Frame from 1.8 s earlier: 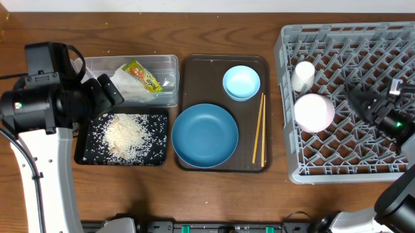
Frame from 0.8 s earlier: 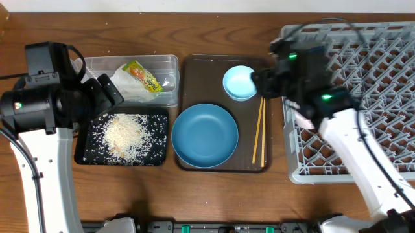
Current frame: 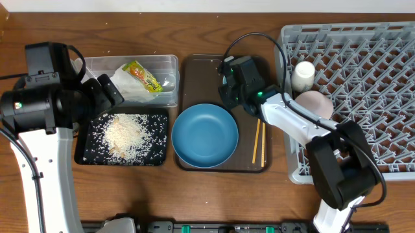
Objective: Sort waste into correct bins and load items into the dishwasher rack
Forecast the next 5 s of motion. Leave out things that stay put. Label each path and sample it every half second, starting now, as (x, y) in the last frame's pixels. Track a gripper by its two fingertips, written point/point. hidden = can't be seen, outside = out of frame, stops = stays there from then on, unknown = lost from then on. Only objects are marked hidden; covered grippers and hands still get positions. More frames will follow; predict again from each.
light blue bowl: (241, 83) (251, 68) (265, 47) (292, 37) (301, 46) (316, 47) (317, 45) (314, 41) (313, 40) (334, 42) (325, 43)
yellow-green snack wrapper: (143, 76) (143, 76) (143, 76) (147, 79) (151, 81) stops
robot's right gripper: (220, 92)/(231, 86) (226, 92)/(226, 92) (251, 53)/(251, 53) (301, 36)/(301, 36) (306, 47)/(306, 47) (321, 45)/(321, 45) (325, 41)/(325, 41) (320, 37)/(320, 37) (313, 43)/(313, 43) (343, 41)/(343, 41) (324, 40)/(324, 40)

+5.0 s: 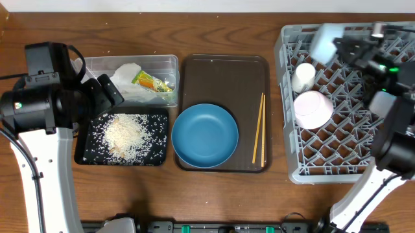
light blue bowl: (326, 43) (314, 38) (324, 49) (330, 60) (332, 65) stops
robot's right gripper: (328, 40)/(328, 40) (316, 42)/(316, 42) (333, 52)/(333, 52) (374, 55)/(370, 59) (387, 51)/(383, 54) (347, 26)/(344, 34) (316, 36)/(325, 43) (324, 73)/(342, 75) (337, 54)/(362, 54) (350, 54)/(351, 54) (344, 62)/(344, 62)

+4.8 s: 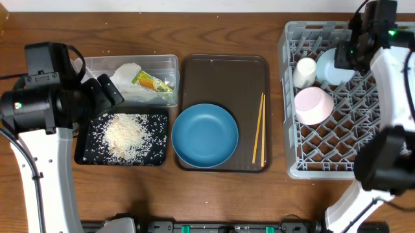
light blue bowl: (335, 66) (332, 64) (329, 63) stops
robot's right gripper: (344, 61)/(344, 61) (340, 59)/(343, 59) (336, 51)/(336, 51) (329, 63)/(329, 63) (319, 65)/(319, 65) (298, 81)/(306, 81) (281, 102)/(290, 101) (286, 108)/(290, 107) (290, 113)/(290, 113) (288, 114)/(293, 113) (308, 110)/(308, 110)

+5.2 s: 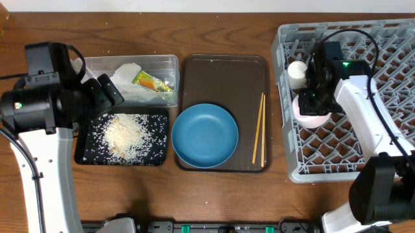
pink bowl: (311, 109) (320, 112) stops
robot's right gripper: (311, 112)/(311, 112) (324, 106)/(324, 106) (314, 108)/(324, 108) (330, 109)/(347, 110) (325, 107)/(344, 111) (312, 107)/(329, 110) (321, 113)/(340, 116) (315, 113)/(336, 116) (293, 106)/(302, 105) (292, 110)/(301, 109) (294, 113)/(298, 113)

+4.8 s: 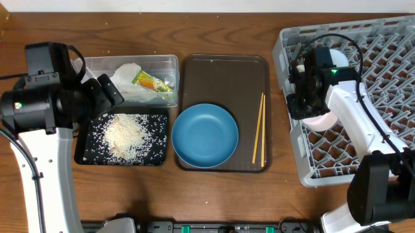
pink bowl: (320, 112) (316, 110) (313, 108) stops
robot's right gripper: (294, 114)/(298, 113) (292, 109)/(293, 109) (290, 106)/(290, 106) (288, 105)/(288, 105) (287, 105)/(288, 105) (287, 105)/(287, 105) (287, 107)/(288, 107) (284, 107)/(289, 107) (281, 88)/(292, 88) (255, 102)/(263, 103) (246, 127)/(250, 127)

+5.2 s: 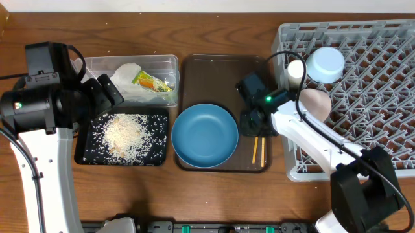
wooden chopstick: (258, 128) (259, 128) (259, 128) (260, 128) (275, 123) (299, 116) (324, 110) (342, 110) (336, 123) stops
robot's right gripper: (251, 130)/(255, 130) (255, 135)/(259, 136) (255, 137)/(259, 138) (259, 136)/(259, 136) (254, 131)/(254, 131) (281, 120)/(281, 120) (334, 121)/(334, 121) (343, 120)/(343, 120) (335, 121)/(350, 120) (313, 117)/(325, 117) (290, 110)/(300, 113)

